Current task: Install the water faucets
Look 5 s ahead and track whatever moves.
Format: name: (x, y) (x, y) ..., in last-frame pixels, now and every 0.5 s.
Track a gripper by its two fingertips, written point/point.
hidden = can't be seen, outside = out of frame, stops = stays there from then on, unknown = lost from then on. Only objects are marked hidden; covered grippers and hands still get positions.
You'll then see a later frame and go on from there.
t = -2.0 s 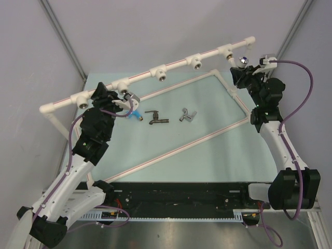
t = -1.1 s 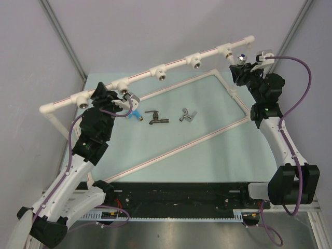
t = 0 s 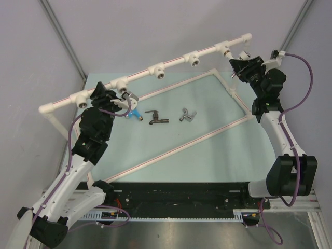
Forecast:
robot's left gripper: (102, 84)/(107, 88) (101, 84)/(107, 88) (107, 89)/(107, 89) (107, 90)/(107, 90) (106, 90)/(107, 90) (93, 86)/(111, 94) (74, 101)/(96, 93) (80, 105)/(89, 91) (70, 103)/(71, 88) (73, 94)/(73, 86) (76, 97)/(75, 90)
robot's right gripper: (230, 61)/(232, 62) (230, 59)/(230, 61) (227, 58)/(226, 61) (224, 59)/(224, 66) (225, 61)/(225, 65) (228, 62)/(230, 65) (229, 65)/(233, 66) (226, 67)/(230, 68) (227, 67)/(231, 68) (228, 67)/(232, 68) (232, 66)/(236, 66)

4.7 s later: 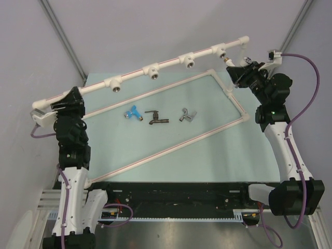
white faucet with chrome knob: (238, 68) (238, 69) (234, 69) (231, 67) (231, 67) (230, 66) (230, 65) stops
robot's right gripper: (229, 67)/(233, 67) (234, 66)/(239, 66) (225, 69)/(230, 67) (225, 67)/(231, 66) (225, 65)/(231, 63) (224, 67)/(230, 65) (224, 66)/(230, 64) (225, 63)/(231, 61) stops

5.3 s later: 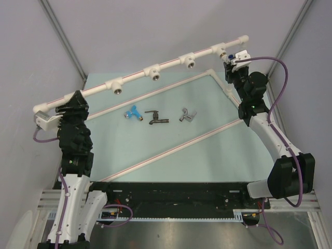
robot's right gripper: (225, 62)/(231, 60) (224, 62)/(229, 60) (224, 61)/(229, 61) (223, 60)/(225, 62) (222, 57)/(222, 60) (224, 58)/(223, 61) (225, 58)/(223, 61) (229, 55)/(223, 64) (234, 54)/(226, 66) (235, 66)/(230, 78) (241, 78)/(257, 79)

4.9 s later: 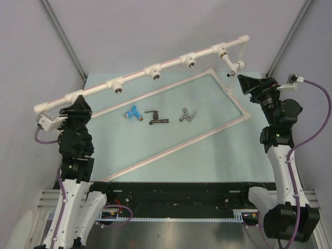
robot's right gripper: (240, 75)/(248, 81) (237, 85)/(259, 75) (229, 76)/(247, 60) (225, 73)/(234, 64) (226, 68)/(231, 65) (223, 63)/(225, 64) (225, 62)/(224, 65) (235, 58)/(231, 67) (245, 72)/(253, 79) (229, 79)/(252, 69) (231, 76)/(246, 64)

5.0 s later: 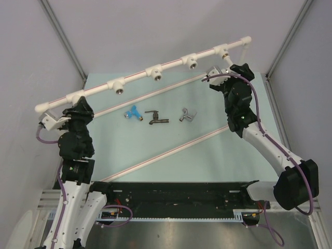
robot's right gripper: (231, 76)/(246, 64) (234, 70)/(238, 67) (227, 69)/(230, 70) (227, 65)/(226, 68) (237, 64)/(238, 73) (238, 72)/(258, 68) (223, 79)/(242, 68) (226, 71)/(232, 68) (226, 66)/(227, 68) (232, 60)/(228, 68) (251, 64)/(254, 74)

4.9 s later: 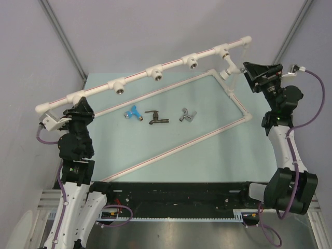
robot's right gripper: (245, 63)/(246, 72) (241, 70)/(264, 68) (232, 79)/(249, 67) (239, 74)/(251, 62) (240, 72)/(241, 72) (230, 74)/(238, 73) (226, 75)/(247, 65) (231, 76)/(244, 62) (233, 70)/(244, 62) (224, 67)/(232, 66) (225, 60)/(227, 65)

